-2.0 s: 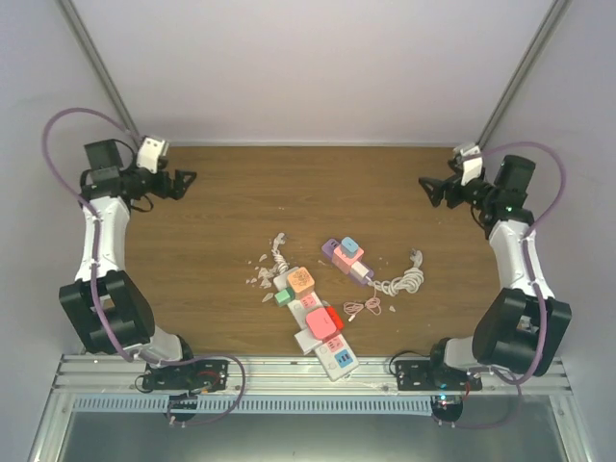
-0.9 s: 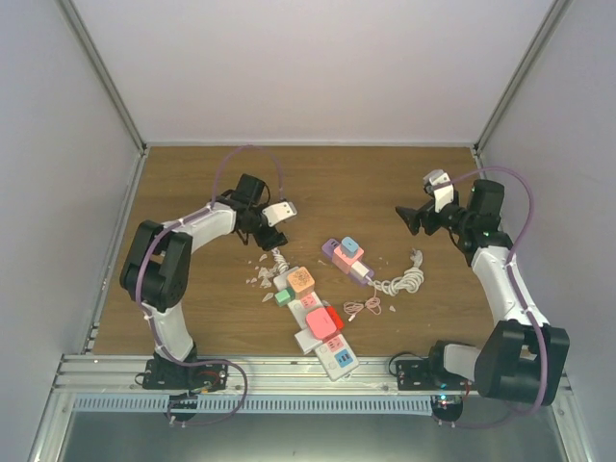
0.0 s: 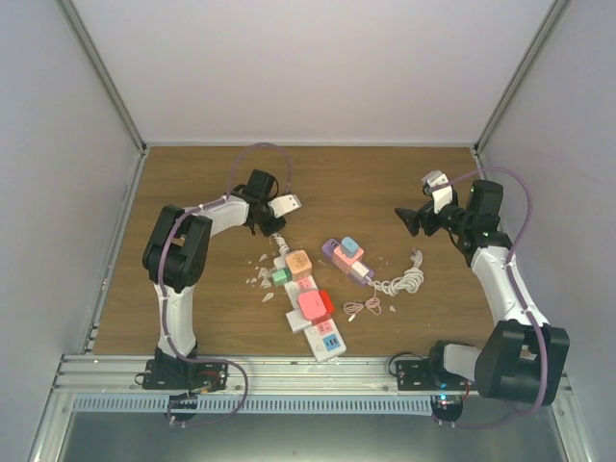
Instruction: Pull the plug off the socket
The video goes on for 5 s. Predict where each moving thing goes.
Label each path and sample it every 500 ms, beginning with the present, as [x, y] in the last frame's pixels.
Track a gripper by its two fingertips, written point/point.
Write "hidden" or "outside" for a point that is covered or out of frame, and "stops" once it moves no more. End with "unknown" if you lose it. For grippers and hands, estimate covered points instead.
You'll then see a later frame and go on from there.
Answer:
white power strip: [309, 305] [294, 265] [288, 253] [288, 253] [288, 253] [288, 253] [287, 255] [286, 263] stops
green plug: [281, 276] [267, 239] [259, 229] [259, 229] hidden hidden hidden hidden [263, 232] stops
orange cube adapter: [298, 264] [282, 227] [273, 217] [272, 217] [272, 216] [272, 216] [275, 215] [280, 224] stops
pink square plug: [312, 305] [296, 260] [291, 246] [291, 245] [291, 245] [291, 245] [288, 247] [283, 258] stops
red cube adapter: [319, 306] [301, 264] [297, 249] [296, 248] [296, 248] [296, 248] [295, 251] [290, 264] stops
white charger plug: [298, 320] [284, 276] [281, 262] [281, 262] [281, 262] [281, 262] [278, 264] [271, 272] stops
robot's left gripper: [277, 216]/[282, 225] [256, 187]/[263, 194] [233, 176]/[252, 191] [225, 180]/[246, 201] [249, 207]/[265, 228] [262, 206]/[277, 225] [273, 210]/[280, 225] [280, 210]/[283, 234] [251, 213]/[258, 236] [251, 219]/[257, 239] [252, 220]/[257, 239]
robot's right gripper: [396, 210]/[423, 188] [396, 211]/[422, 190] [396, 202]/[421, 180] [350, 182]/[369, 154] [299, 193]/[314, 166] [296, 194]/[313, 171] [297, 193]/[313, 171] [297, 205]/[308, 179] [286, 218]/[285, 188] [276, 230]/[272, 205] [278, 233]/[275, 214]

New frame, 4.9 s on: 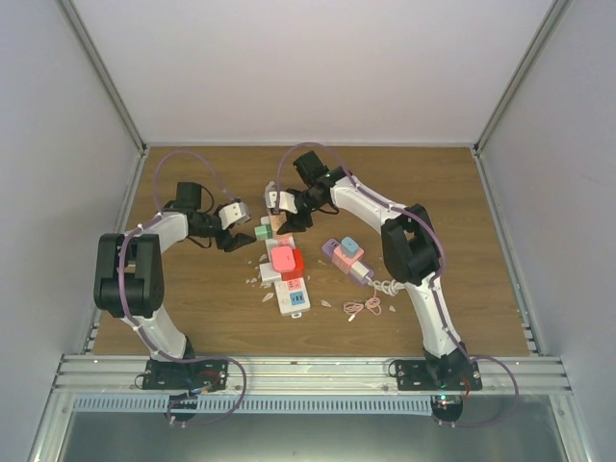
green plug: [263, 232] [263, 232] [264, 231] [261, 234] [238, 226] [205, 201] hidden hidden [187, 193] stops
robot's left gripper: [250, 220]/[256, 240] [260, 221]/[263, 235] [260, 226]/[262, 235] [256, 229]/[257, 237] [234, 226]/[236, 234] [199, 196]/[204, 202] [177, 185]/[182, 192] [185, 187]/[194, 202] [202, 195]/[214, 219] [230, 201]/[239, 224] [261, 215]/[270, 234]

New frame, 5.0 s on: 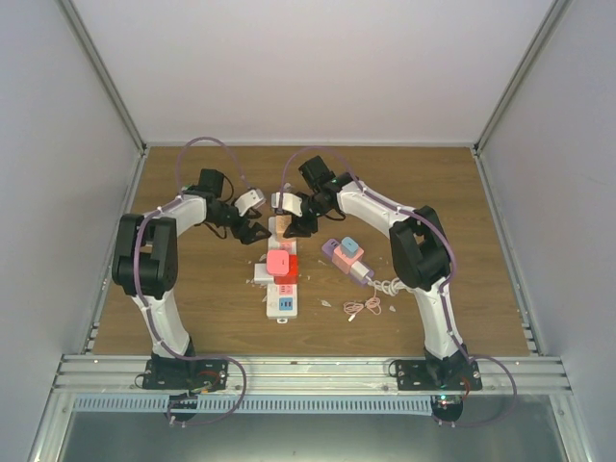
orange cube adapter: [286, 227] [286, 227] [287, 226] [288, 226] [290, 227] [292, 225] [292, 226] [292, 218] [294, 217] [295, 190] [299, 174]
robot's left gripper: [261, 216]/[271, 235] [266, 228]/[278, 244] [267, 230]/[279, 245] [267, 231]/[278, 244] [269, 231]/[279, 243] [269, 231]/[280, 242] [269, 231]/[280, 242] [269, 230]/[280, 241] [263, 222]/[277, 236] [252, 176]/[270, 199] [280, 171]/[296, 201]
robot's right gripper: [286, 236]/[285, 217] [286, 235]/[286, 217] [286, 235]/[287, 217] [287, 234]/[288, 216] [289, 235]/[290, 216] [290, 233]/[292, 215] [290, 233]/[292, 215] [290, 225]/[292, 208] [292, 225]/[295, 207] [297, 187]/[307, 175] [297, 176]/[308, 170]

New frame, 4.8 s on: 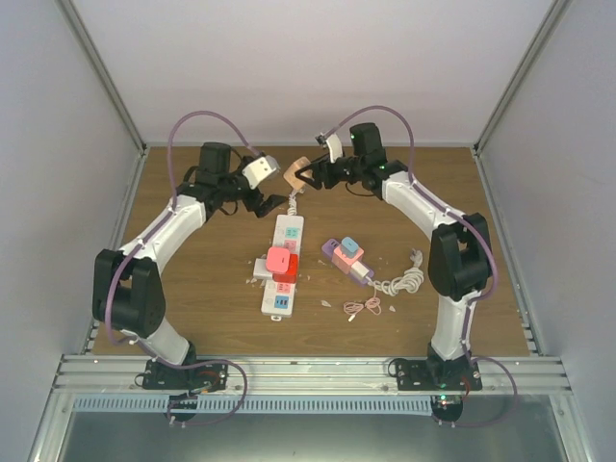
orange cube adapter: [298, 173] [301, 176] [304, 179] [252, 180] [200, 187] [168, 202] [167, 206] [167, 207] hidden hidden [167, 207]
robot's left gripper: [270, 170]/[287, 199] [287, 165]/[302, 192] [293, 171]/[303, 190] [263, 171]/[275, 187] [185, 183]/[201, 193] [159, 202]/[175, 211] [159, 203]/[175, 212] [158, 197]/[181, 210] [213, 197]/[228, 217] [252, 223]/[261, 242] [253, 241]/[265, 249]
robot's right gripper: [297, 174]/[308, 166] [297, 177]/[306, 173] [298, 177]/[307, 175] [300, 176]/[315, 170] [303, 190]/[316, 176] [304, 197]/[316, 180] [305, 199]/[316, 180] [304, 211]/[313, 188] [290, 256]/[292, 227] [291, 279]/[292, 250] [289, 275]/[292, 251]

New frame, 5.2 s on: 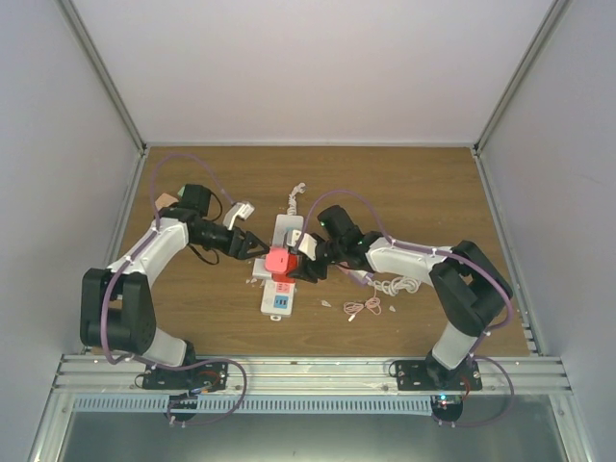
white power strip: [283, 265] [281, 264] [278, 261] stops
pink square plug: [276, 260] [273, 260] [272, 254] [270, 252] [268, 248] [262, 238] [254, 226] [261, 216] [271, 220] stops
red cube adapter: [285, 267] [282, 267] [278, 263] stops
white charger plug: [264, 269] [261, 269] [257, 264] [255, 261] stops
robot's left gripper: [257, 245]/[269, 250] [264, 252]/[276, 255] [267, 253]/[275, 255] [268, 254]/[272, 254] [265, 251]/[267, 250] [257, 242]/[259, 241] [250, 229]/[251, 230] [256, 217]/[257, 220] [267, 222]/[267, 226] stops
robot's right gripper: [287, 275]/[290, 254] [284, 275]/[287, 254] [279, 270]/[284, 250] [278, 269]/[283, 249] [276, 266]/[282, 246] [277, 267]/[284, 245] [279, 228]/[283, 205] [285, 224]/[284, 212] [278, 229]/[276, 221] stops

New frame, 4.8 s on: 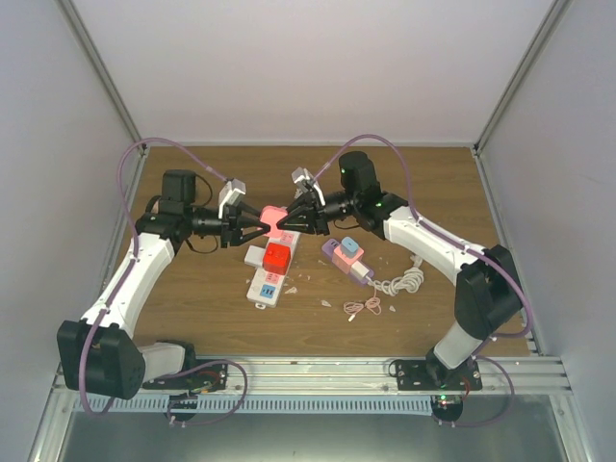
pink square plug: [273, 221] [274, 222] [270, 217] [239, 196] [221, 185] [222, 191] [222, 197] stops
robot's left gripper: [267, 219]/[268, 228] [268, 225]/[269, 228] [263, 219]/[264, 222] [225, 185]/[227, 186] [217, 186]/[221, 187] [220, 196]/[223, 195] [211, 191]/[223, 191] [199, 182]/[221, 190] [210, 189]/[226, 210] [234, 226]/[237, 255] [256, 249]/[254, 273]
robot's right gripper: [277, 225]/[277, 222] [278, 229]/[276, 224] [279, 228]/[273, 210] [295, 212]/[295, 189] [297, 221]/[298, 196] [297, 224]/[298, 200] [282, 234]/[288, 208] [265, 260]/[271, 231] [269, 268]/[275, 242] [272, 267]/[275, 248] [274, 270]/[277, 250]

